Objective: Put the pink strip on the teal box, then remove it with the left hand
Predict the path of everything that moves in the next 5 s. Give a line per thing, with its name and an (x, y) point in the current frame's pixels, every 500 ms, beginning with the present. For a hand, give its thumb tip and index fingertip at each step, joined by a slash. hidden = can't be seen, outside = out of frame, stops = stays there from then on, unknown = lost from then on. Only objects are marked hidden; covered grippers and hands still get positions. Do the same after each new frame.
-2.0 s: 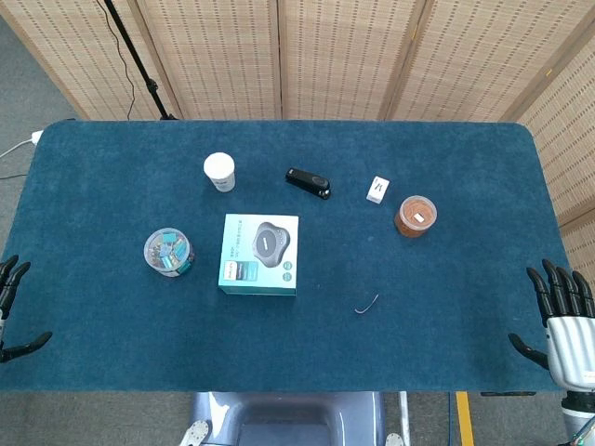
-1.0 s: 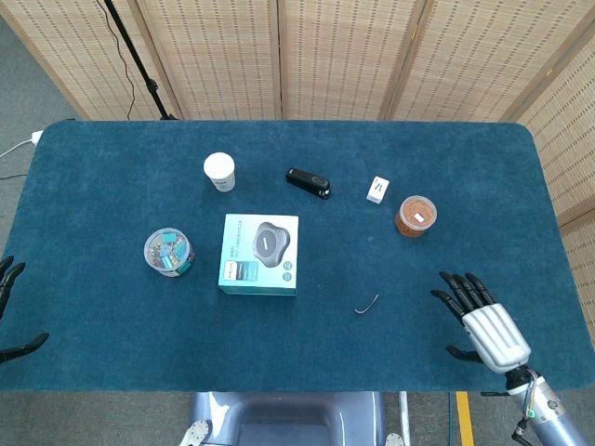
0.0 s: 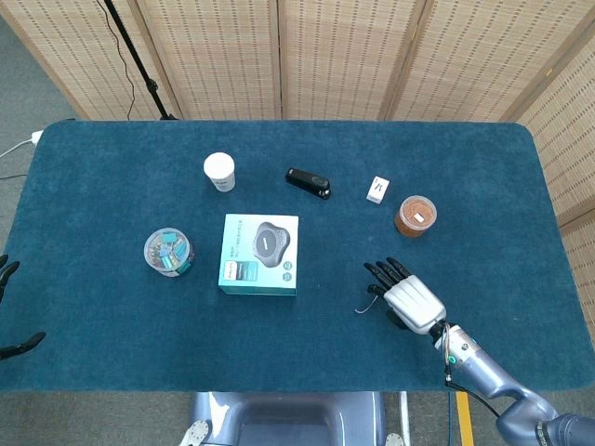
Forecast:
pink strip: (368, 306) (368, 306) (368, 306) (368, 306) (368, 306) (369, 303) (367, 289) (368, 242) (320, 232) (288, 231) (272, 241)
left robot hand: (45, 334)/(20, 263) (45, 333)/(19, 261) (44, 332)/(18, 261) (44, 332)/(19, 262) (45, 333)/(20, 262) (44, 333)/(19, 262) (43, 333)/(17, 262) (40, 334)/(11, 263) (37, 334)/(8, 263) (33, 333)/(2, 262) (30, 332)/(1, 261)
right robot hand: (387, 311)/(368, 291) (379, 308)/(364, 294) (377, 302)/(366, 292) (377, 300)/(368, 291) (377, 298)/(371, 294) (377, 298)/(372, 292) (377, 285)/(372, 278) (380, 242)/(377, 234) (334, 230)/(329, 221) (297, 230)/(291, 223) (279, 239)/(273, 232)

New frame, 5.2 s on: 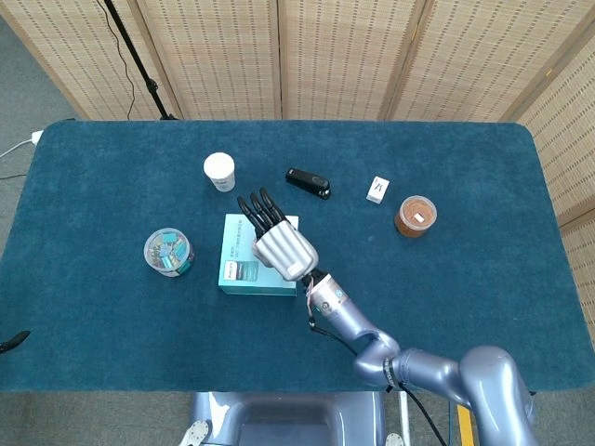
left robot hand: (29, 332)/(0, 261) (27, 332)/(0, 261) (26, 332)/(0, 261) (27, 331)/(0, 260) (40, 323)/(11, 250) (76, 299)/(65, 225) (119, 285)/(124, 214) (179, 284)/(188, 228) (233, 282)/(233, 238) (254, 273)/(246, 237) (268, 269)/(255, 238)
right robot hand: (271, 242)/(266, 236) (271, 242)/(265, 236) (274, 242)/(266, 234) (284, 238)/(273, 226) (331, 223)/(315, 200) (424, 243)/(414, 195) (496, 303)/(523, 240) (511, 311)/(550, 250) (511, 312)/(551, 249) stops

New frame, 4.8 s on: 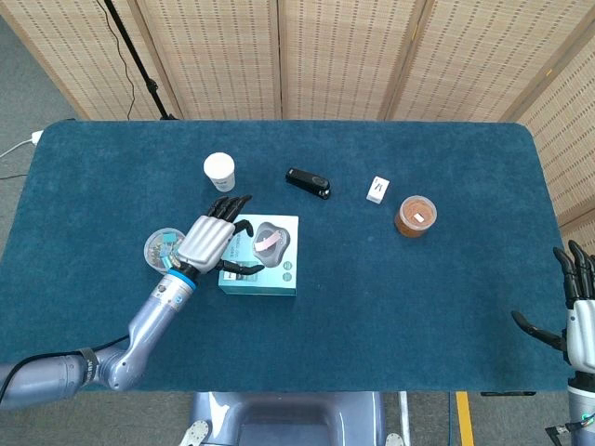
left robot hand: (263, 267)/(251, 235) (274, 273)/(262, 242) (274, 274)/(261, 244) (271, 273)/(258, 245) (269, 275)/(255, 247) (271, 279)/(258, 250) (267, 273)/(253, 245) (270, 277)/(256, 248) (274, 279)/(260, 250) (278, 278)/(265, 250) (281, 277)/(268, 248)

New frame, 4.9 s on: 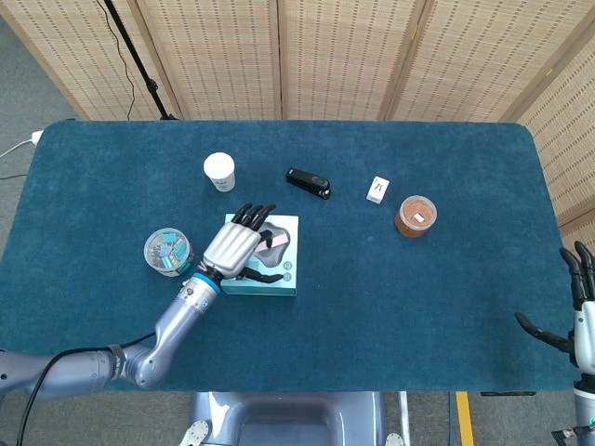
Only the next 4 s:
left robot hand: (283, 276)/(269, 247) (277, 278)/(264, 249) (271, 276)/(257, 247) (272, 279)/(259, 249) (270, 279)/(257, 249) (269, 280)/(256, 250) (262, 273)/(248, 241) (217, 256)/(208, 209) (152, 253)/(154, 183)
right robot hand: (516, 313)/(561, 249) (517, 313)/(563, 248) (516, 314)/(562, 249) (516, 314)/(562, 249) (516, 313)/(562, 248) (516, 313)/(562, 248) (516, 313)/(562, 248) (513, 314)/(557, 249) (507, 317)/(549, 251)

